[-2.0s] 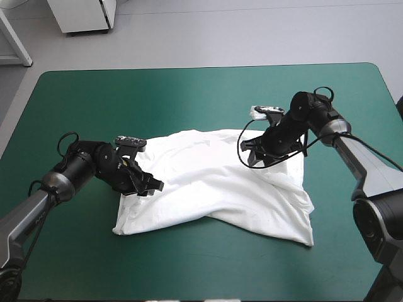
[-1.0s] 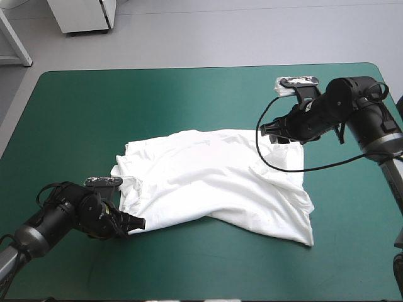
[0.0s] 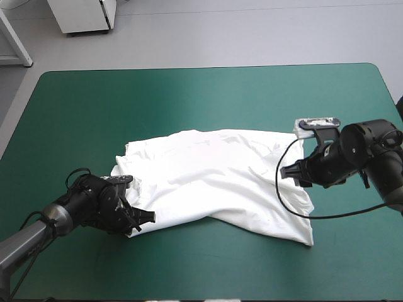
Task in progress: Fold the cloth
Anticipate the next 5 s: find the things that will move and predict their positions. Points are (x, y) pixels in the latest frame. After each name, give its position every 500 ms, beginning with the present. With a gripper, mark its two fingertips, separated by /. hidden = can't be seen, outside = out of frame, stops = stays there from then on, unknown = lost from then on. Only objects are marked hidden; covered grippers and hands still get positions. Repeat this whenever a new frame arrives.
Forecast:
white cloth: (217, 179) (217, 179) (217, 179) (217, 179) (217, 178) (219, 163) (209, 148) (209, 141) stops
left gripper: (125, 230)/(128, 233) (125, 230)/(128, 233) (125, 230)/(128, 233) (125, 230)/(128, 233) (123, 221)/(127, 224) (124, 165)/(127, 167) (127, 130)/(131, 132) (135, 120)/(139, 122) (142, 128)/(149, 130) (140, 122)/(155, 126) (164, 121)/(176, 125)
right gripper: (296, 185)/(310, 187) (299, 224)/(312, 224) (299, 237)/(309, 238) (303, 239)/(307, 240) (302, 232)/(305, 232) (301, 190)/(304, 190) (296, 145)/(300, 146) (296, 127)/(299, 128) (292, 131)/(299, 132) (289, 127)/(305, 129) (293, 123)/(311, 124)

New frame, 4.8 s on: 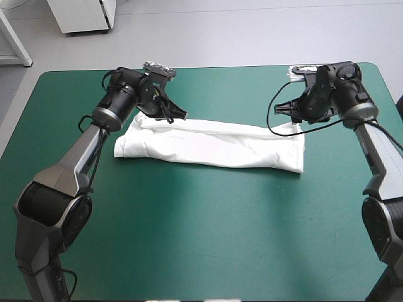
white cloth: (209, 143) (209, 143) (209, 143) (209, 143) (209, 143) (209, 143) (208, 143) (205, 141) (200, 137) (198, 132) (192, 129)
left gripper: (149, 116)/(164, 120) (197, 132)/(203, 135) (205, 146)/(209, 148) (206, 147)/(210, 148) (206, 147)/(210, 148) (206, 147)/(210, 148) (206, 147)/(210, 148) (206, 147)/(210, 148) (203, 148)/(206, 150) (183, 153)/(187, 155) (156, 171)/(160, 173)
right gripper: (293, 123)/(310, 124) (295, 123)/(312, 124) (302, 118)/(319, 121) (310, 114)/(326, 121) (298, 137)/(313, 144) (287, 148)/(302, 156) (283, 150)/(290, 156) (274, 145)/(277, 148) (260, 133)/(263, 135) (250, 122)/(253, 124) (233, 113)/(236, 115)

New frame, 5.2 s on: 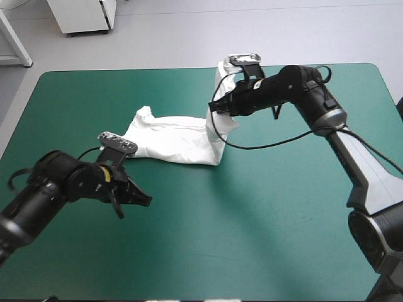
white cloth: (184, 128) (170, 126) (163, 135) (163, 135) (163, 135) (163, 135) (163, 135) (162, 135) (193, 137) (229, 140) (305, 148)
left gripper: (133, 194)/(137, 197) (113, 206)/(117, 208) (122, 209)/(125, 212) (122, 208)/(126, 211) (123, 207)/(127, 210) (124, 206)/(128, 209) (124, 206)/(128, 209) (123, 206)/(127, 208) (127, 207)/(130, 210) (130, 209)/(134, 211) (133, 210)/(137, 212)
right gripper: (217, 112)/(220, 114) (167, 119)/(170, 121) (148, 128)/(152, 130) (166, 129)/(173, 129) (184, 129)/(194, 129) (201, 131)/(214, 129) (200, 139)/(209, 140) (200, 148)/(205, 150) (231, 150)/(236, 152) (270, 151)/(275, 153) (349, 162)/(352, 163)

